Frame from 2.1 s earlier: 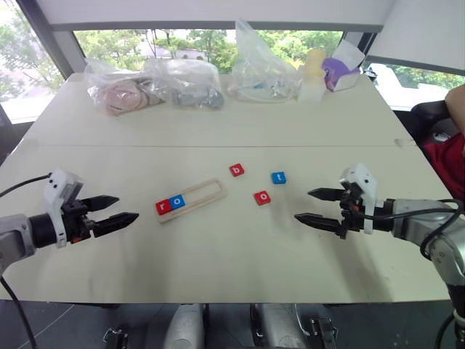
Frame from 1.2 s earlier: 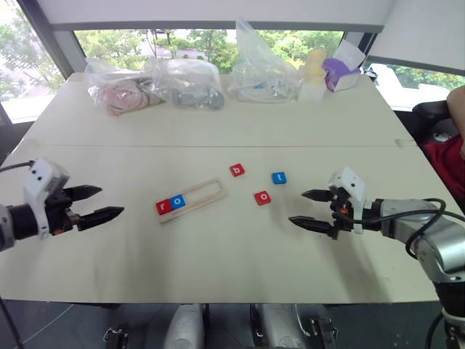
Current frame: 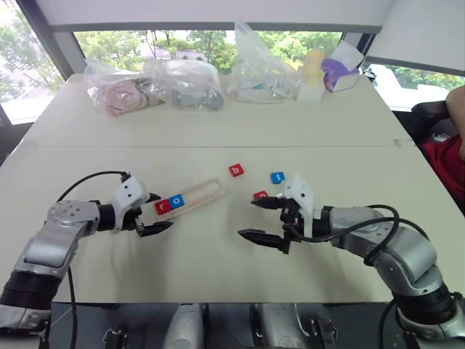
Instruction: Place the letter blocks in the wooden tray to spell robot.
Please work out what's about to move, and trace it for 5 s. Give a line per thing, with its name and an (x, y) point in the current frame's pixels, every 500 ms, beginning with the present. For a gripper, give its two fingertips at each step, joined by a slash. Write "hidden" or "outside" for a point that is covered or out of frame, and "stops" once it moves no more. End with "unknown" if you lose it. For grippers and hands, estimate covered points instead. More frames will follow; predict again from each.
wooden tray: (190, 201) (190, 199) (195, 200) (210, 210) (209, 211) (207, 211) stops
red letter r block: (163, 207) (164, 206) (169, 205) (183, 207) (182, 208) (179, 209) stops
blue letter o block: (177, 201) (178, 201) (183, 201) (198, 207) (196, 207) (194, 208) stops
red letter b block: (237, 170) (237, 170) (237, 170) (237, 170) (237, 170) (235, 169) (231, 169) (240, 166) (281, 158) (289, 176) (297, 193)
left gripper: (161, 197)/(174, 222) (160, 198)/(173, 221) (166, 197)/(176, 220) (183, 197)/(183, 224) (182, 196)/(182, 226) (144, 184)/(155, 209) (156, 172)/(174, 194) (161, 174)/(180, 198) (203, 182)/(216, 213) (209, 189)/(218, 222) (214, 196)/(220, 230)
right gripper: (250, 202)/(238, 232) (253, 199)/(239, 228) (259, 194)/(244, 221) (278, 177)/(258, 199) (282, 174)/(261, 193) (247, 158)/(226, 174) (234, 162)/(222, 178) (244, 162)/(234, 170) (286, 153)/(275, 161) (304, 160)/(290, 173) (322, 167)/(304, 185)

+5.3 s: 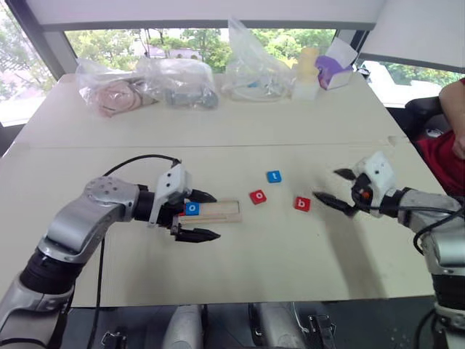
red letter b block: (302, 204) (302, 204) (294, 199) (259, 193) (228, 201) (209, 205) (207, 207) stops
left gripper: (217, 201)/(221, 236) (209, 198)/(215, 232) (194, 201)/(200, 234) (169, 203)/(178, 234) (155, 204)/(167, 234) (147, 206)/(161, 236) (148, 207)/(162, 236) (150, 206)/(163, 234) (155, 203)/(169, 232) (179, 190)/(192, 221) (184, 190)/(195, 220)
right gripper: (333, 171)/(312, 193) (310, 191)/(299, 217) (298, 193)/(291, 209) (265, 188)/(258, 201) (233, 193)/(228, 208) (213, 197)/(209, 214) (213, 180)/(207, 205) (213, 170)/(204, 199) (217, 163)/(207, 189) (265, 174)/(244, 190) (267, 186)/(250, 195)

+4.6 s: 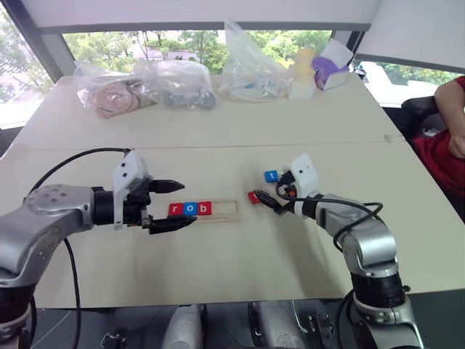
red letter o block: (256, 196) (257, 196) (283, 184) (288, 198) (289, 203) (288, 203) (288, 203) (262, 202) (236, 205) (221, 207) (221, 207)
left gripper: (185, 187)/(197, 218) (183, 191)/(194, 221) (193, 188)/(203, 218) (208, 181)/(217, 214) (206, 187)/(213, 221) (195, 194)/(202, 227) (184, 200)/(191, 234) (171, 206)/(180, 238) (157, 211)/(168, 242) (153, 211)/(165, 242) (170, 198)/(183, 228)
right gripper: (277, 178)/(254, 191) (264, 188)/(248, 196) (288, 180)/(275, 185) (296, 194)/(273, 195) (299, 196)/(273, 201) (294, 196)/(279, 206) (288, 196)/(285, 211) (264, 195)/(259, 210) (237, 198)/(234, 213) (227, 197)/(223, 212) (253, 183)/(243, 197)

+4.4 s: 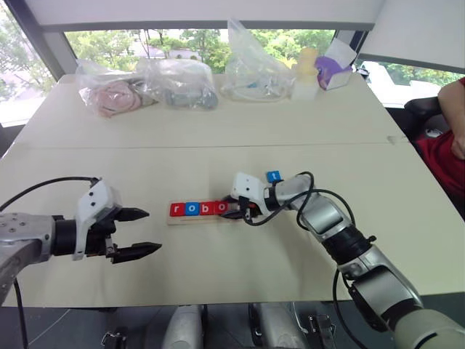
blue letter t block: (273, 177) (273, 177) (273, 177) (273, 177) (274, 177) (283, 184) (291, 194) (291, 196) (291, 196) (262, 205) (233, 215)
left gripper: (150, 214)/(162, 245) (166, 201)/(179, 231) (183, 187)/(197, 217) (199, 171)/(212, 200) (204, 171)/(216, 199) (219, 175)/(229, 206) (225, 176)/(234, 207) (199, 199)/(200, 236) (188, 198)/(191, 237) (179, 204)/(184, 239) (169, 209)/(177, 241)
right gripper: (222, 199)/(219, 215) (248, 186)/(239, 200) (274, 172)/(260, 184) (285, 169)/(268, 179) (280, 172)/(267, 177) (289, 182)/(276, 185) (301, 189)/(272, 193) (298, 179)/(285, 207) (293, 182)/(290, 209) (264, 194)/(261, 216) (236, 207)/(232, 224)

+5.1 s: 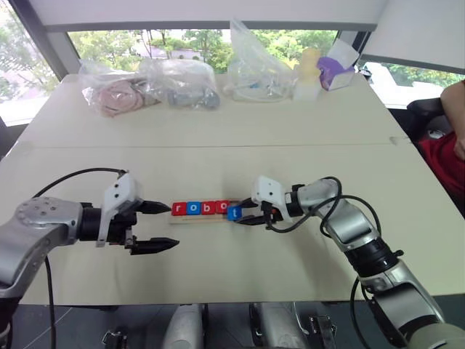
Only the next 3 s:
red letter r block: (179, 209) (178, 209) (177, 209) (176, 209) (179, 224) stops
blue letter t block: (235, 213) (234, 210) (234, 207) (231, 207) (230, 199) (230, 199) (228, 195)
left gripper: (172, 209)/(179, 242) (174, 208)/(184, 240) (177, 207)/(188, 238) (177, 207)/(187, 238) stops
right gripper: (237, 204)/(233, 221) (236, 201)/(233, 217) (235, 198)/(232, 214) (232, 199)/(230, 214) (237, 182)/(231, 211) (246, 176)/(238, 203) (241, 171)/(232, 199)

